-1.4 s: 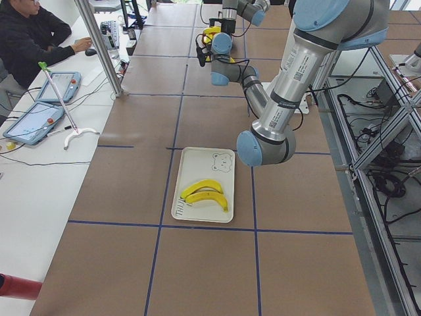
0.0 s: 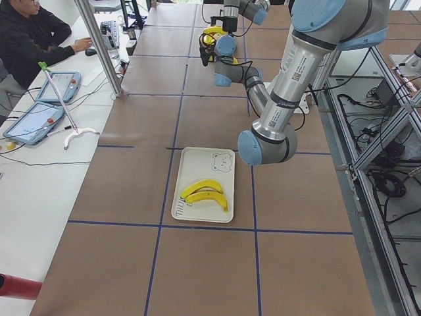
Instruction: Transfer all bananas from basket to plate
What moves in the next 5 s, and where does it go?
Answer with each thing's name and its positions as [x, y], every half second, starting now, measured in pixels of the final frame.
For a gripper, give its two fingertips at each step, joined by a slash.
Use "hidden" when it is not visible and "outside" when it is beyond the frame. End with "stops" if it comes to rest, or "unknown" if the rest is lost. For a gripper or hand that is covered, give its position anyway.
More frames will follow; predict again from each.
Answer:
yellow banana: [224, 60] [218, 87] [212, 115] [206, 142] [206, 157] [205, 166] [205, 169] [205, 172] stops
robot's left gripper: [218, 61]/[217, 55] [216, 70]/[214, 63] [202, 99]/[200, 93] [203, 145]/[201, 140] [203, 165]/[201, 160] [203, 171]/[199, 161] [205, 154]/[200, 139] [204, 132]/[199, 117] [202, 124]/[197, 109] stops
robot's right gripper: [228, 57]/[226, 57] [228, 52]/[226, 53] [229, 48]/[227, 48] [227, 47]/[226, 47] [225, 47]/[225, 46] [224, 45]/[224, 45] [220, 40]/[222, 38] [224, 32]/[226, 28] [223, 28]/[225, 25] [221, 30]/[224, 26] [220, 31]/[223, 27]

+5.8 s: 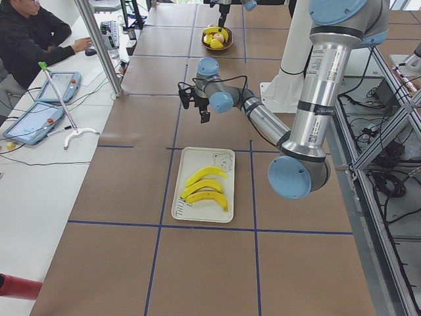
yellow banana: [216, 31] [213, 18] [209, 31] [210, 47] [217, 60] [219, 63] [221, 66] [221, 67] [222, 67] [221, 70] [218, 81]
robot's left gripper: [203, 123]/[197, 108] [202, 122]/[197, 108] [203, 119]/[198, 104] [206, 102]/[200, 87] [212, 81]/[206, 65] [216, 74]/[209, 58] [218, 75]/[212, 60] [220, 74]/[214, 59] [221, 74]/[216, 60] [220, 70]/[217, 64] [218, 71]/[216, 65]
robot's right gripper: [220, 31]/[221, 29] [217, 19]/[218, 18] [209, 22]/[209, 21] [214, 51]/[214, 51] [221, 62]/[221, 62] [225, 65]/[224, 65] [230, 64]/[228, 65] [231, 65]/[230, 65] [231, 64]/[230, 65] [231, 64]/[230, 65] [232, 59]/[230, 61]

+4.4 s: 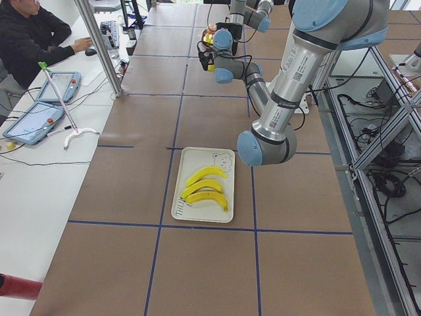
yellow banana: [222, 67] [219, 78] [215, 88] [212, 99] [210, 123] [208, 148] [207, 157] [207, 157] [206, 157] hidden hidden
robot's left gripper: [220, 72]/[217, 62] [219, 70]/[217, 64] [210, 84]/[208, 79] [201, 119]/[199, 113] [202, 146]/[200, 141] [203, 157]/[201, 152] [202, 156]/[198, 143] [192, 150]/[191, 135] [184, 163]/[187, 146] [186, 208]/[190, 185] [193, 232]/[197, 207]
robot's right gripper: [231, 64]/[230, 65] [232, 60]/[230, 62] [230, 55]/[227, 58] [223, 50]/[222, 52] [214, 45]/[215, 46] [208, 39]/[210, 39] [204, 32]/[204, 31] [201, 15]/[199, 9] outside outside outside

